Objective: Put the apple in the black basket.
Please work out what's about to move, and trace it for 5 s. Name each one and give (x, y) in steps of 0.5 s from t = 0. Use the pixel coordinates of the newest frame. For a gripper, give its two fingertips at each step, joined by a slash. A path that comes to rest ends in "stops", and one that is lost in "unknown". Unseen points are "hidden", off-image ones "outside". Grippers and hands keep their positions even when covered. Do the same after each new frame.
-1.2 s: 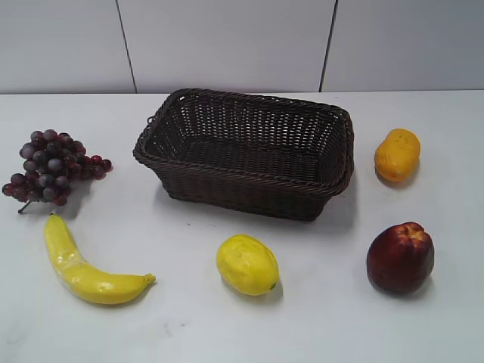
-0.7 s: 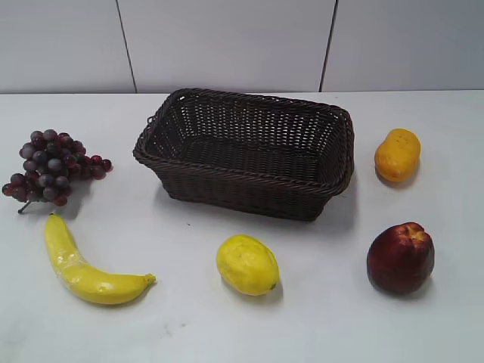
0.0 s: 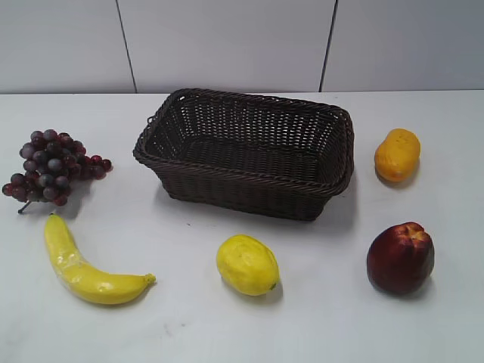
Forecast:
dark red apple: (400, 258) (400, 258) (400, 258) (409, 231) (343, 175) (272, 134) (265, 151) stops
robot's right gripper: outside (433, 221)/(479, 202) (396, 258)/(441, 240) (410, 252)/(450, 236) (348, 98)/(386, 84) (275, 139)/(303, 124) (269, 152)/(299, 135) (295, 48)/(333, 28) (406, 26)/(458, 5) outside outside

